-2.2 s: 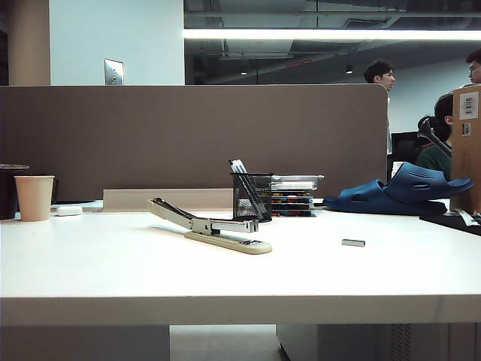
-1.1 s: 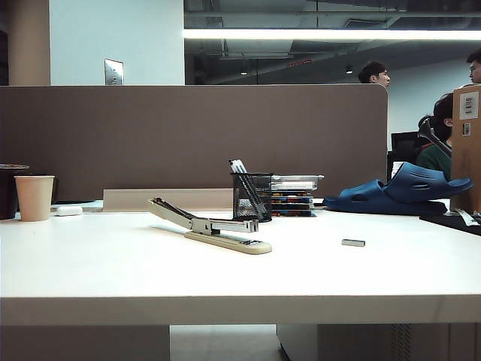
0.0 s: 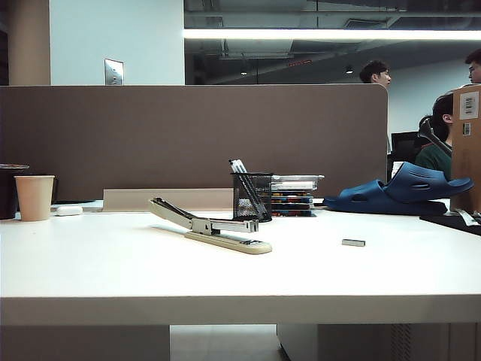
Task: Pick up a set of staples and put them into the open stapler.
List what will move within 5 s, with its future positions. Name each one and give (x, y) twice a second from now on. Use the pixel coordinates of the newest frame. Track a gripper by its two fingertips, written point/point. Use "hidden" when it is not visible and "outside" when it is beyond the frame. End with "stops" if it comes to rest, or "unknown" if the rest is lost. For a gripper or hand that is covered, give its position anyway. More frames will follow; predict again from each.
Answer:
strip of silver staples: (353, 243) (353, 243) (353, 243) (353, 243) (353, 243) (354, 243) (356, 243) (358, 243) (346, 231) (305, 203) (251, 190)
robot's right gripper: outside (463, 83)/(465, 84) (379, 135)/(393, 140) (347, 204)/(361, 204) (345, 236)/(359, 234) (341, 245)/(355, 241) (340, 247)/(351, 243) (348, 246)/(351, 246) (341, 237)/(344, 237) (292, 206)/(294, 207) (232, 180)/(235, 181)

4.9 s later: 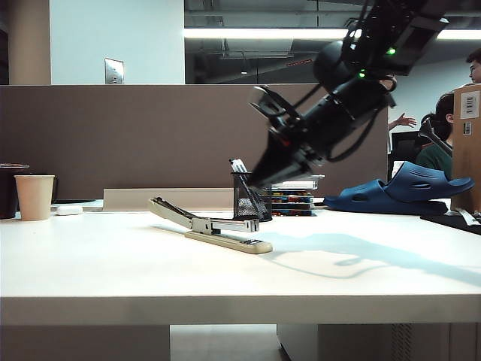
strip of silver staples: (255, 187) (234, 202) (233, 208) (234, 213) stops
robot's right gripper: (242, 186)/(245, 187) (224, 202)/(227, 204) (224, 208)/(227, 210) (226, 213)/(229, 215) (221, 213)/(226, 217) (220, 198)/(223, 200) (219, 209)/(224, 213) (215, 210)/(220, 214) (221, 214)/(226, 217) (221, 213)/(225, 215) (220, 210)/(224, 212)

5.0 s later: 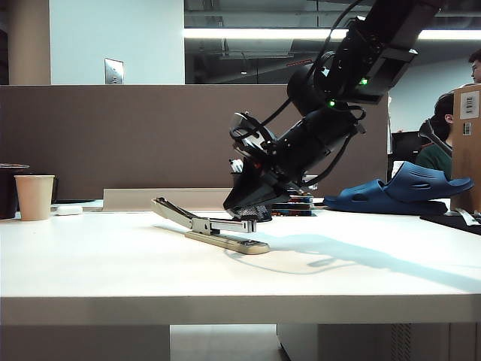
strip of silver staples: (233, 213) (233, 213) (233, 210) (231, 201) (231, 211) (239, 217) stops
beige stapler: (211, 228) (211, 228) (211, 228) (211, 228) (211, 228) (206, 227) (202, 226) stops
robot's right gripper: (220, 210)/(224, 212) (220, 210)/(224, 212) (219, 209)/(224, 212) (219, 199)/(222, 200) (219, 213)/(222, 215) (226, 218)/(233, 221) (226, 196)/(238, 200) (244, 172)/(247, 173) (337, 95)/(339, 95) (426, 5)/(428, 6) outside

